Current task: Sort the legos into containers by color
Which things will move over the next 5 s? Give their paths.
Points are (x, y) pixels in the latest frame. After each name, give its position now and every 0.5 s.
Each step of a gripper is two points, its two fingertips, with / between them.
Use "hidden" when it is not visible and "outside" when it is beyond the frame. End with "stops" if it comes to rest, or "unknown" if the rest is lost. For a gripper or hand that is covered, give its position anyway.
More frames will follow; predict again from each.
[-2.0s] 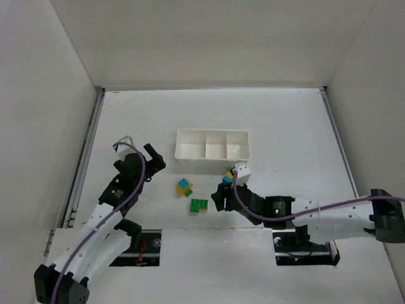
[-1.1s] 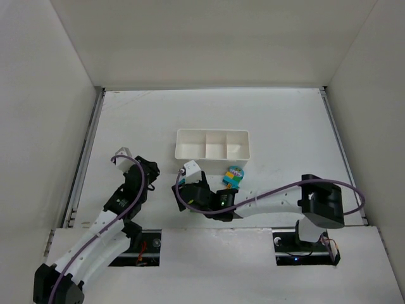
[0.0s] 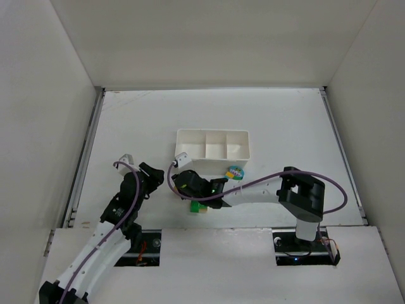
small blue square brick: hidden hidden (201, 157) (206, 150) (208, 150) (210, 152) (214, 149) (220, 145) (221, 144) (213, 148) (216, 156)
rounded yellow brick: hidden (186, 181) (194, 161) (199, 153) (201, 153) (203, 155) (203, 152) (195, 151) (184, 152) (184, 155) (193, 162)
flat green plate: hidden (187, 184) (193, 165) (195, 156) (196, 156) (198, 157) (197, 154) (187, 152) (176, 154) (177, 158) (187, 165)
robot's left gripper: (153, 177)/(162, 171) (159, 176)/(170, 169) (176, 165)/(185, 159) (186, 165)/(192, 163) (193, 164)/(200, 164) (198, 162)/(202, 162) (199, 160)/(201, 160) (190, 157)/(193, 157) (174, 160)/(177, 160) (178, 163)/(180, 162) (186, 169)/(188, 168)
robot's right gripper: (179, 186)/(185, 182) (188, 175)/(195, 173) (198, 159)/(203, 159) (203, 151)/(208, 152) (205, 151)/(210, 153) (208, 152)/(212, 154) (212, 150)/(215, 152) (218, 148)/(222, 150) (216, 146)/(222, 146) (211, 145)/(219, 145) (217, 147)/(229, 145)

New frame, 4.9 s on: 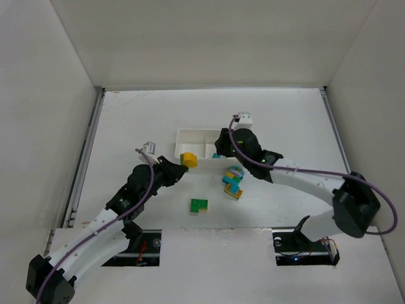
rounded yellow brick: (189, 160) (200, 168) (206, 174) (208, 171) (205, 153) (195, 142) (191, 152) hidden hidden hidden hidden
flat green plate: (184, 161) (195, 172) (202, 179) (199, 175) (185, 158) (178, 152) (188, 156) (225, 148) hidden (235, 151) (235, 151)
robot's left gripper: (183, 167)/(186, 166) (195, 176)/(197, 176) (200, 181)/(202, 180) (201, 178)/(203, 177) (194, 165)/(195, 164) (176, 157)/(178, 156) (186, 160)/(188, 159) (224, 153)/(227, 153) (239, 144)/(242, 144) (235, 145)/(245, 145) (192, 152)/(201, 151)
robot's right gripper: (216, 143)/(226, 142) (205, 171)/(219, 158) (203, 179)/(212, 168) (211, 169)/(216, 165) (220, 146)/(226, 144) (194, 141)/(200, 140) (198, 136)/(210, 136) (262, 148)/(265, 149) (265, 152)/(268, 154) (246, 164)/(254, 165) (203, 205)/(213, 194)

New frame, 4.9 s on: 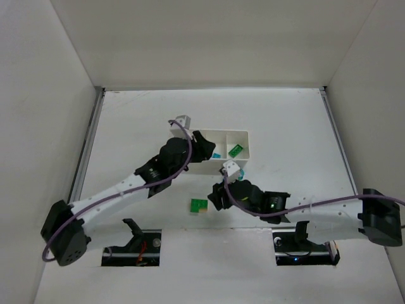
green rectangular brick: (199, 203) (199, 203) (198, 203) (196, 202) (195, 201) (197, 173) (199, 161) (198, 161) (201, 159) (204, 156) (219, 147)
small green square brick: (194, 208) (194, 208) (192, 207) (191, 206) (190, 205) (199, 178) (203, 167) hidden hidden (211, 172) (223, 177)
yellow rectangular brick: (201, 210) hidden hidden hidden hidden (197, 173) (198, 170) (197, 170) (197, 174) (204, 172) (218, 173)
robot's left gripper: (205, 145)/(214, 144) (178, 175)/(186, 173) (176, 179)/(184, 177) (176, 178)/(184, 176) (175, 179)/(183, 176) (178, 159)/(185, 156) (188, 160)/(194, 158) (195, 166)/(201, 165) (197, 166)/(200, 166) (201, 160)/(204, 160) (217, 151)/(220, 151)
robot's right gripper: (208, 195)/(217, 189) (197, 210)/(206, 197) (201, 209)/(206, 199) (199, 210)/(206, 197) (198, 205)/(202, 198) (202, 175)/(208, 172) (201, 168)/(206, 167) (199, 170)/(205, 169) (198, 172)/(205, 170) (202, 175)/(208, 173) (224, 180)/(230, 179)

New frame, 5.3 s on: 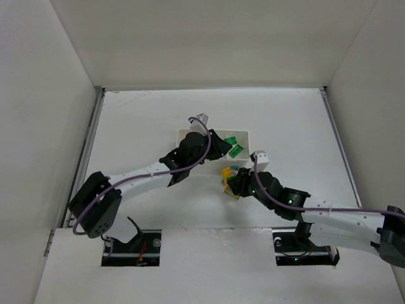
small green square brick: (231, 181) (233, 181) (231, 180) (226, 176) (224, 174) (233, 161) hidden hidden hidden (240, 154) (240, 154)
yellow rectangular brick: (227, 175) (228, 176) (226, 176) (221, 174) (218, 174) (207, 172) (197, 168) (190, 161) (186, 153) (188, 150) (191, 151)
robot's left gripper: (228, 146)/(231, 145) (228, 146)/(236, 144) (211, 166)/(221, 165) (215, 165)/(222, 165) (218, 164)/(222, 164) (202, 165)/(207, 164) (193, 158)/(197, 157) (185, 150)/(189, 149) (180, 143)/(185, 141) (184, 136)/(189, 134) (183, 138)/(194, 137)
robot's right gripper: (228, 181)/(235, 180) (231, 181)/(238, 181) (227, 179)/(234, 177) (222, 176)/(229, 175) (220, 176)/(226, 175) (234, 160)/(240, 160) (235, 146)/(242, 147) (234, 146)/(245, 146) (232, 148)/(243, 147) (231, 163)/(240, 162) (227, 184)/(242, 181)

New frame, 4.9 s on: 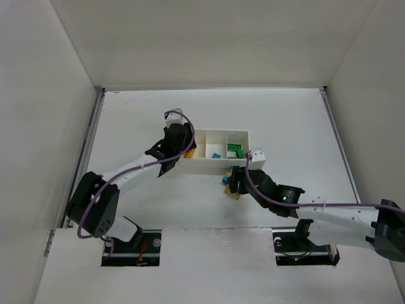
yellow rectangular brick: (189, 151) (197, 151) stops
small blue square brick: hidden hidden hidden hidden hidden hidden (213, 159) (206, 159) (205, 156) (212, 153) (214, 137)
long yellow curved brick: (234, 191) (233, 191) (232, 191) (232, 190) (232, 190) (220, 175) (208, 161) (201, 160) (198, 157) (196, 156) (194, 160)
flat green plate: (232, 194) hidden hidden (231, 193) hidden hidden (202, 161) (196, 160) (192, 157) (191, 156) (189, 160)
robot's left gripper: (183, 139)/(193, 138) (186, 141)/(197, 140) (185, 158)/(195, 156) (184, 163)/(193, 161) (183, 162)/(192, 161) (184, 166)/(194, 163) (192, 165)/(198, 162) (196, 158)/(201, 156) (195, 156)/(198, 155) (190, 153)/(192, 152) (189, 160)/(192, 158)
robot's right gripper: (228, 178)/(241, 176) (229, 192)/(242, 189) (228, 191)/(239, 188) (228, 186)/(240, 181) (227, 189)/(235, 186) (224, 176)/(231, 174) (210, 158)/(214, 159) (205, 156)/(207, 159) (201, 154)/(202, 157) (214, 151)/(214, 154) (211, 134)/(217, 135)

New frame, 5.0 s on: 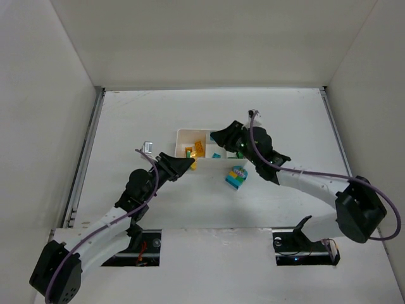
small blue square brick: (213, 136) (216, 148) (218, 155) hidden (218, 155) (218, 155) (218, 155) hidden hidden hidden (218, 155)
long yellow curved brick: (194, 160) (194, 161) (194, 161) (198, 164) (201, 168) (201, 166) (204, 165) (208, 163) (207, 163) stops
flat green plate: (189, 160) (189, 161) (189, 161) (192, 163) (196, 166) (196, 165) (199, 163) stops
robot's left gripper: (189, 160)/(192, 158) (189, 162)/(192, 159) (192, 161)/(193, 157) (196, 162)/(196, 161) (200, 166)/(201, 165) stops
robot's right gripper: (212, 134)/(217, 136) (213, 145)/(221, 146) (211, 145)/(222, 146) (205, 152)/(212, 154) (200, 161)/(204, 161) (201, 159)/(203, 159) (202, 157)/(204, 158) (209, 154)/(211, 155) (207, 155)/(208, 156) (206, 154)/(208, 155) (210, 158)/(211, 159)

